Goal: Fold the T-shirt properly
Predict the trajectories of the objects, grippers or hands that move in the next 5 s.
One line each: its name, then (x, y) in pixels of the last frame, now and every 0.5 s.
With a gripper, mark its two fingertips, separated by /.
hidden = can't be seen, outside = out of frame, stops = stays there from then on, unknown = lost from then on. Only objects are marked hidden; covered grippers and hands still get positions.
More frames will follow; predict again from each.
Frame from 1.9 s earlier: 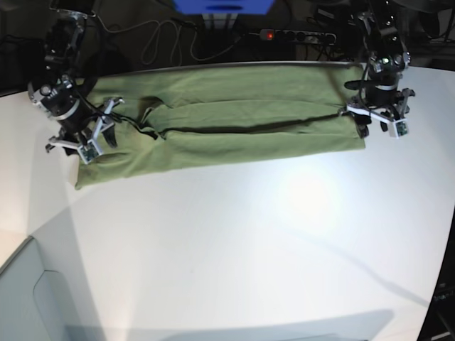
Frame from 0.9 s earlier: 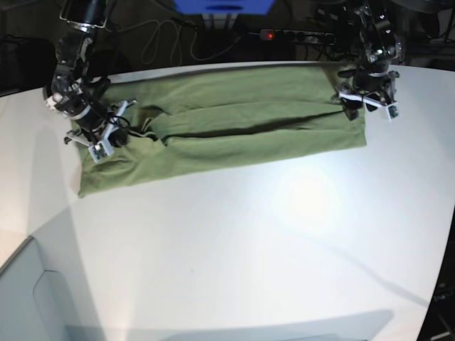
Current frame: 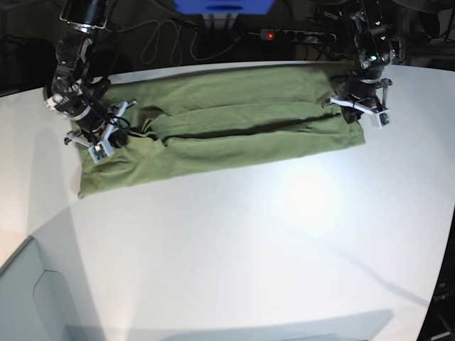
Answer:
green T-shirt: (215, 124) (207, 126) (186, 128) (177, 129) (174, 129) stops
robot's left gripper: (361, 113)/(359, 114) (342, 134)/(340, 134) (254, 149)/(251, 149) (209, 152)/(206, 151) (204, 160)/(201, 159) (203, 158)/(193, 155) (218, 155)/(200, 150) (243, 132)/(219, 129) (243, 126)/(219, 123) (230, 121)/(227, 120) (211, 119)/(210, 119)

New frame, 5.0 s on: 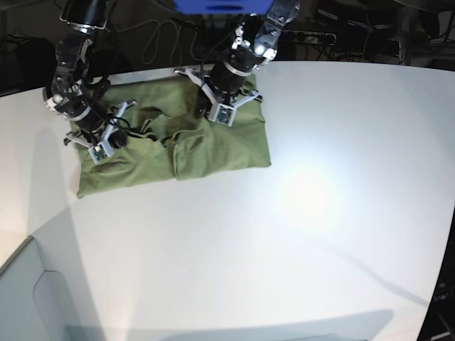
robot's left gripper: (211, 119)/(210, 119) (216, 119)/(203, 115) (199, 121)/(186, 116) (195, 111)/(183, 102) (198, 121)/(179, 110) (170, 121)/(150, 105) (187, 123)/(166, 111) (172, 116)/(164, 111) (166, 120)/(165, 120) (164, 113)/(163, 112) (159, 100)/(158, 99)
robot's right gripper: (118, 146)/(116, 147) (118, 146)/(115, 147) (118, 146)/(115, 147) (105, 144)/(84, 152) (101, 150)/(78, 157) stops

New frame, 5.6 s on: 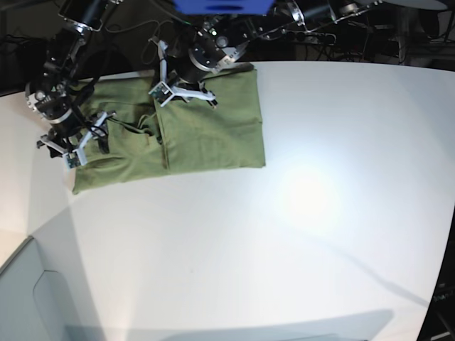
green T-shirt: (169, 126) (169, 126) (169, 126) (169, 126) (170, 125) (173, 127) (194, 127) (215, 124) (217, 123) (217, 123) (219, 119)
robot's left gripper: (171, 96)/(163, 88) (166, 102)/(157, 93) (214, 123)/(190, 110) (274, 145)/(248, 139) (280, 128)/(255, 126) (281, 129)/(256, 126) (281, 129)/(256, 126) (281, 128)/(256, 125) (282, 125)/(257, 123) (283, 125)/(258, 122) (285, 114)/(260, 111)
robot's right gripper: (100, 156)/(77, 162) (100, 150)/(79, 156) (88, 153)/(66, 156) (92, 152)/(71, 154) (91, 154)/(90, 154) (91, 172)/(90, 172) (184, 165)/(182, 166) (242, 139)/(241, 141) (249, 145)/(249, 146) (247, 137)/(234, 158) (198, 171)/(176, 188)

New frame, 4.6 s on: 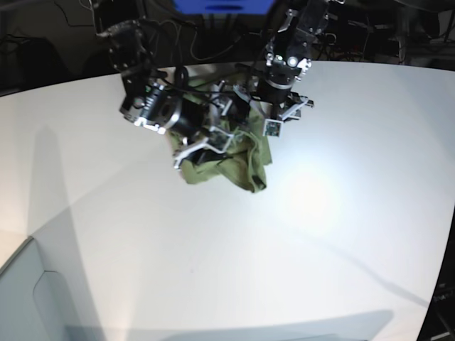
green T-shirt: (218, 123) (220, 119) (220, 119) (221, 119) (222, 119) (222, 119) (222, 119) (222, 119) (222, 119) (221, 117) (220, 113)
robot's left gripper: (283, 125)/(259, 122) (285, 115)/(260, 112) (309, 116)/(283, 116) (341, 115)/(316, 117) (343, 116)/(317, 119) (362, 128)/(337, 132) (390, 141)/(366, 149) (393, 135)/(369, 143) (336, 110)/(311, 114) (397, 97)/(375, 107) (408, 92)/(387, 102)
robot's right gripper: (241, 137)/(227, 160) (199, 171)/(178, 188) (214, 163)/(194, 180) (204, 165)/(203, 166) (207, 152)/(206, 152) (206, 130)/(205, 131) (238, 93)/(237, 95) (217, 105)/(201, 128) (198, 130)/(179, 147) (248, 115)/(233, 134) (285, 93)/(275, 117)

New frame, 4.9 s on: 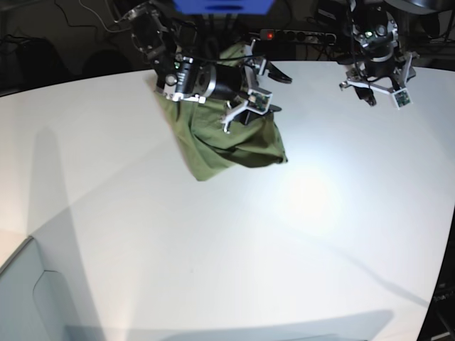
robot's left gripper: (408, 92)/(386, 102) (407, 93)/(386, 103) (407, 94)/(386, 104) (409, 92)/(387, 102) (409, 93)/(388, 104) (409, 94)/(387, 104) (409, 92)/(387, 102) (409, 92)/(387, 102) (408, 92)/(386, 103) (363, 102)/(345, 115) (301, 91)/(275, 106)
robot's right gripper: (284, 90)/(274, 113) (260, 104)/(246, 124) (266, 113)/(251, 135) (269, 124)/(255, 143) (276, 118)/(262, 139) (266, 140)/(252, 159) (261, 147)/(247, 166) (254, 155)/(254, 156) (257, 142)/(256, 143) (206, 152)/(205, 153) (177, 147)/(157, 165)

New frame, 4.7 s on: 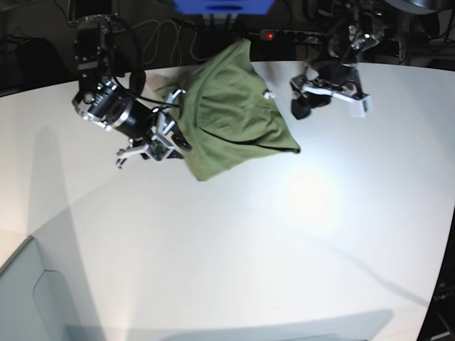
green T-shirt: (227, 113) (225, 113) (223, 114) (216, 117) (211, 140) (186, 132) (181, 124) (183, 130) stops
robot's left gripper: (331, 102)/(313, 113) (287, 91)/(260, 105) (263, 101)/(251, 106) (253, 109)/(251, 110) (251, 152)/(249, 152) (203, 156)/(201, 153) (185, 152)/(186, 150) (178, 168)/(189, 149) (206, 215)/(205, 191) (383, 206)/(360, 195) (413, 153)/(390, 149)
robot's right gripper: (184, 156)/(179, 161) (177, 147)/(157, 164) (145, 151)/(123, 165) (145, 141)/(124, 155) (136, 143)/(113, 156) (89, 137)/(64, 143) (81, 120)/(57, 123) (87, 115)/(62, 117) (124, 113)/(99, 119) (140, 121)/(138, 121) (144, 100)/(144, 100)

